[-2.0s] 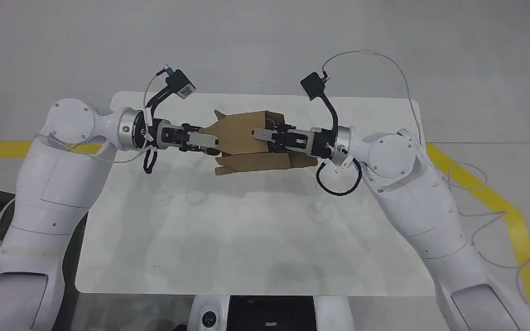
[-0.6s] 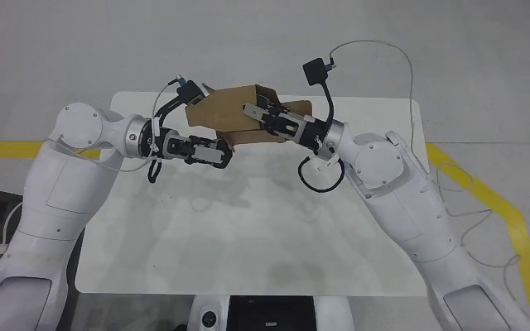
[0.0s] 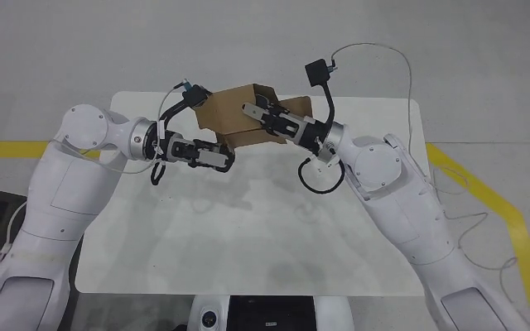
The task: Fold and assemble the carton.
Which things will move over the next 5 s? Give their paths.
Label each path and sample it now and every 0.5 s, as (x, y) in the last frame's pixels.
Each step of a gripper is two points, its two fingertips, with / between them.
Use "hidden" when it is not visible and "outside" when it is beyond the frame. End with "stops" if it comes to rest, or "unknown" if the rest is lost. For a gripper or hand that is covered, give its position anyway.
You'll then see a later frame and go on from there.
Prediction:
brown cardboard carton: (247, 115) (243, 114) (251, 117) (272, 126) (291, 138) (284, 144) (270, 152) (262, 153) (255, 156) (253, 155) (270, 127)
robot's left gripper: (234, 160)/(225, 162) (232, 155)/(222, 157) (229, 150)/(218, 151) (222, 153)/(214, 159) (220, 153)/(218, 162) (227, 164)/(223, 165) (233, 159)/(228, 149) (236, 161)/(217, 143) (233, 154)/(212, 135) (230, 152)/(207, 132) (228, 161)/(209, 144)
robot's right gripper: (243, 106)/(243, 106) (240, 113)/(240, 113) (241, 117)/(242, 117) (280, 118)/(280, 118) (291, 127)/(292, 127) (288, 135)/(288, 135) (271, 138)/(271, 139) (260, 144)/(260, 144) (255, 151)/(255, 151) (253, 150)/(253, 150) (272, 121)/(272, 121)

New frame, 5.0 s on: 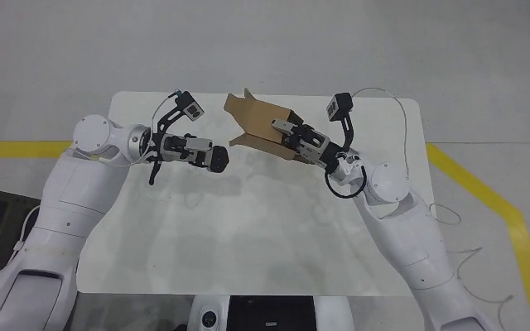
brown cardboard carton: (270, 127) (260, 135) (248, 151) (243, 152) (253, 157) (243, 177) (246, 166) (245, 167) (250, 163) (255, 159) (258, 156)
robot's left gripper: (228, 161)/(209, 144) (227, 160)/(204, 142) (224, 153)/(199, 136) (227, 156)/(202, 139) (207, 138)/(181, 115) (215, 137)/(193, 114) (219, 145)/(195, 120) (224, 150)/(200, 125) (215, 144)/(190, 118) (209, 140)/(208, 124) (206, 140)/(216, 125)
robot's right gripper: (272, 121)/(272, 121) (263, 128)/(263, 128) (248, 146)/(248, 146) (243, 146)/(243, 146) (254, 150)/(254, 151) (241, 172)/(241, 172) (245, 160)/(245, 160) (242, 159)/(242, 159) (254, 150)/(254, 151) stops

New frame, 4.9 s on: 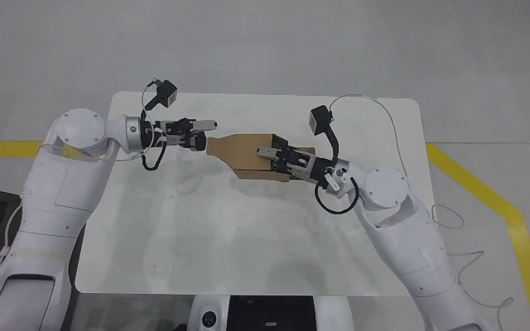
brown cardboard carton: (258, 156) (258, 156) (256, 156) (253, 156) (249, 158) (246, 159) (248, 158) (249, 157) (251, 158) (262, 155) (272, 151)
robot's left gripper: (206, 140)/(215, 124) (207, 136)/(214, 125) (207, 145)/(223, 133) (207, 145)/(218, 131) (216, 154)/(230, 145) (218, 152)/(232, 144) (206, 146)/(216, 135) (211, 161)/(223, 160) (217, 163)/(231, 163) (218, 165)/(231, 165) (204, 161)/(207, 164)
robot's right gripper: (257, 150)/(257, 150) (257, 150)/(257, 151) (255, 148)/(255, 148) (254, 148)/(254, 148) (249, 150)/(249, 150) (245, 154)/(245, 154) (259, 144)/(259, 144) (256, 147)/(256, 148) (252, 152)/(252, 152) (255, 153)/(255, 153) (272, 146)/(272, 146)

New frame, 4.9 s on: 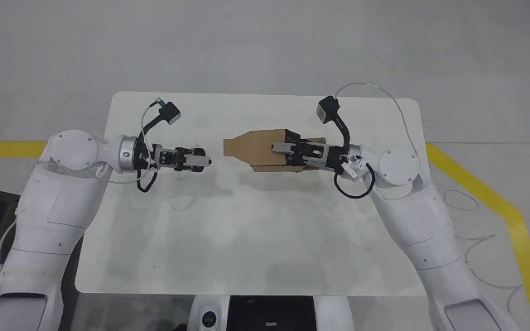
brown cardboard carton: (272, 151) (268, 155) (263, 159) (255, 165) (255, 165) (256, 162) (256, 162) (255, 163) (258, 161) (265, 156) (265, 162)
robot's left gripper: (206, 160)/(209, 162) (210, 159)/(221, 157) (210, 159)/(222, 154) (216, 163)/(228, 160) (220, 165)/(231, 165) (219, 164)/(227, 167) (219, 164)/(231, 169) (220, 165)/(233, 169) (223, 166)/(235, 170) (208, 154)/(223, 161) (202, 143)/(224, 166)
robot's right gripper: (271, 146)/(271, 146) (265, 153)/(265, 153) (260, 155)/(260, 155) (249, 160)/(249, 161) (248, 158)/(248, 158) (251, 154)/(251, 154) (249, 153)/(249, 153) (245, 155)/(245, 155) (245, 156)/(245, 157) (256, 148)/(256, 148) (250, 157)/(251, 157)

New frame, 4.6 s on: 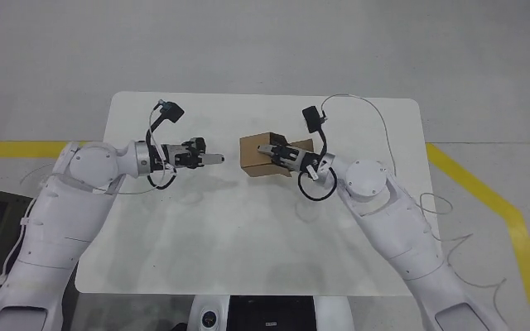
brown cardboard carton: (267, 155) (264, 165) (261, 176) (262, 176) (262, 175) (262, 175) (262, 175) (261, 175) (261, 175) (260, 180) (259, 180)
robot's left gripper: (205, 147)/(223, 160) (202, 144)/(224, 168) (208, 142)/(232, 178) (209, 132)/(234, 174) (223, 140)/(243, 189) (237, 146)/(254, 194) (240, 149)/(256, 197) (238, 153)/(253, 200) (246, 152)/(260, 198) stops
robot's right gripper: (258, 147)/(258, 147) (251, 161)/(252, 162) (251, 162)/(272, 181) (251, 150)/(272, 169) (254, 149)/(275, 170) (267, 151)/(281, 168) (271, 159)/(271, 159) (284, 187)/(284, 188) (277, 187)/(277, 187) (265, 183)/(265, 183) (274, 179)/(275, 179)

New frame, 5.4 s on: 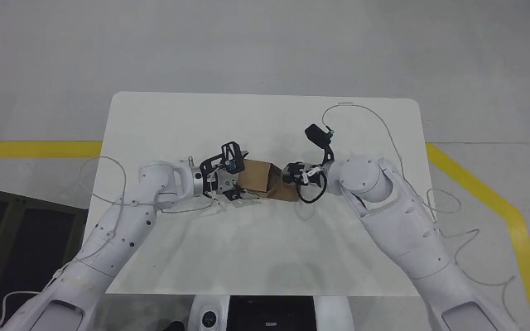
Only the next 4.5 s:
robot's right gripper: (282, 171)/(282, 171) (275, 183)/(275, 183) (268, 184)/(268, 184) (262, 186)/(263, 186) (258, 186)/(258, 186) (270, 182)/(270, 182) (299, 179)/(306, 184) (289, 184)/(300, 191) (280, 180)/(288, 188) (267, 184)/(275, 192)

